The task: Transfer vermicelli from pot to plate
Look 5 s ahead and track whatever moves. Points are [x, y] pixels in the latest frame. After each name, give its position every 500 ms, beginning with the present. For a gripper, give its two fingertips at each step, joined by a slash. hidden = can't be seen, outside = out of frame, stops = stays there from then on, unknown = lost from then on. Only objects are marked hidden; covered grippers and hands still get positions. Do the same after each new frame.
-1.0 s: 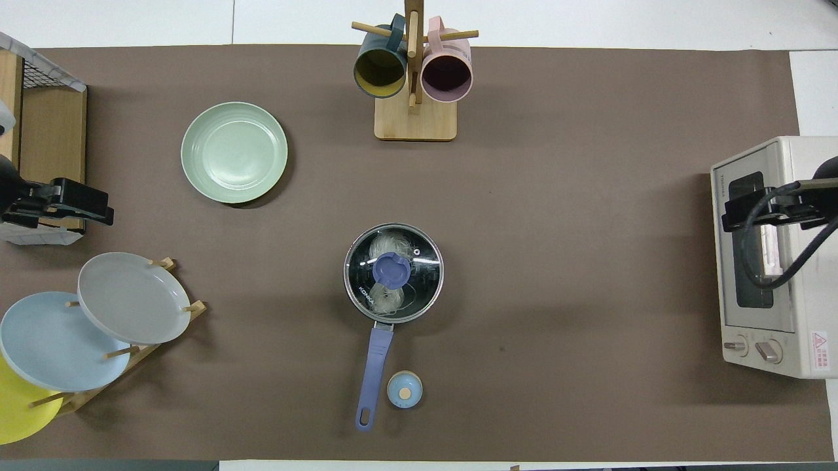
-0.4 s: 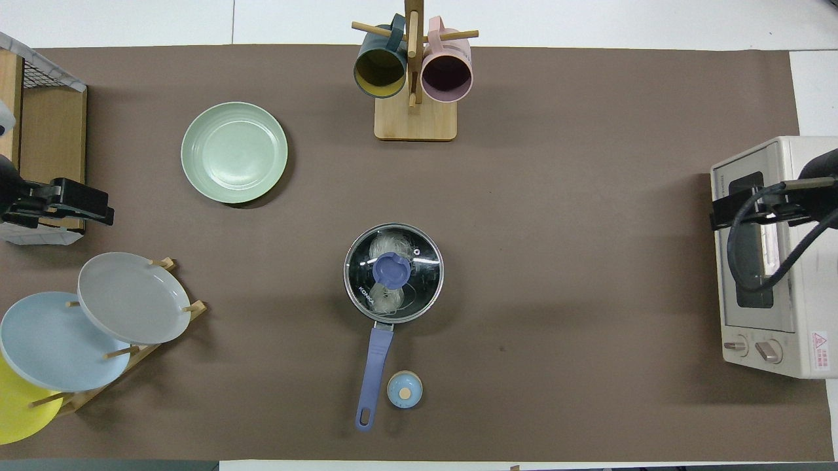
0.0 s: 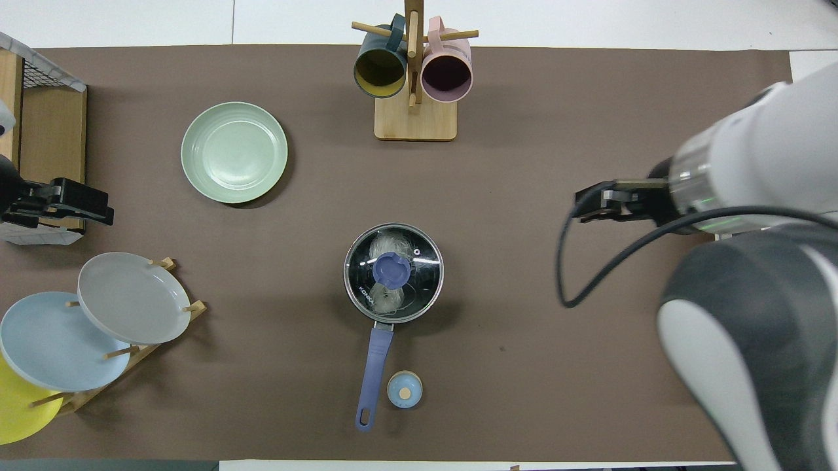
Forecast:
glass lid with blue knob: [393, 272] hidden hidden [393, 272] [393, 272] [393, 272] [414, 258] [520, 202] [592, 202] [600, 208] [598, 222]
robot's left gripper: [103, 215]/[31, 218] [103, 215]/[31, 218] [103, 215]/[31, 218] [103, 215]/[31, 218] [103, 215]/[31, 218] [103, 215]/[31, 218] [104, 215]/[32, 218] [202, 217]/[132, 218] [377, 259]/[322, 262] [413, 268]/[365, 273] [417, 270]/[371, 274]
robot's right gripper: [634, 221]/[565, 217] [428, 264]/[369, 254] [410, 272]/[356, 264] [410, 280]/[365, 275] [408, 278]/[367, 274] [406, 277]/[370, 274] [431, 247]/[393, 246] [549, 194]/[512, 201] [623, 196]/[590, 204] [618, 208]/[586, 216] [629, 215]/[587, 226]

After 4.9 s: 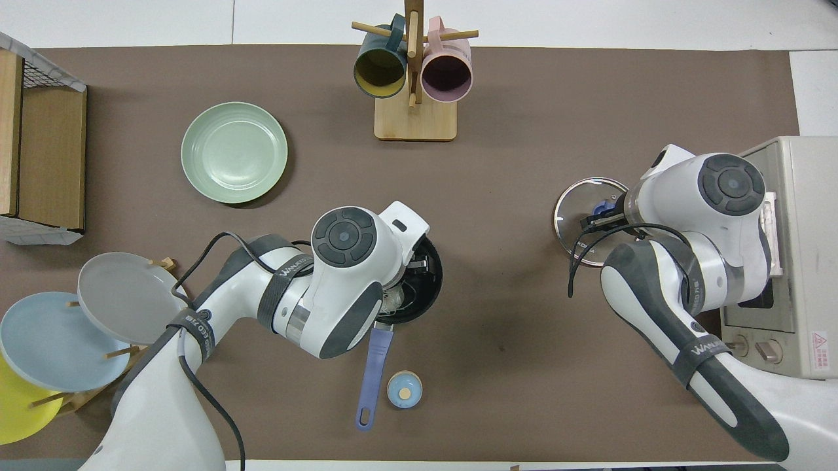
white vermicelli bundle: [389, 272] [393, 272] [383, 263] [303, 216] [215, 159] [226, 149] [234, 150] stops
robot's left gripper: [415, 268]/[369, 273] [408, 271]/[382, 273] [394, 263]/[381, 264] [306, 210]/[290, 212] [199, 151]/[186, 153] [229, 147]/[217, 147] [240, 147]/[218, 148] [185, 137]/[131, 143] [124, 185]/[58, 194] [134, 208]/[65, 212] [114, 206]/[41, 210]
robot's right gripper: [623, 217]/[589, 225] [647, 209]/[598, 221] [753, 202]/[685, 211] [786, 214]/[712, 223] [799, 225]/[725, 231] [811, 218]/[737, 221] [814, 219]/[741, 220] [813, 215]/[739, 218] [822, 222]/[747, 224] [805, 223]/[733, 224] [802, 222]/[730, 225]

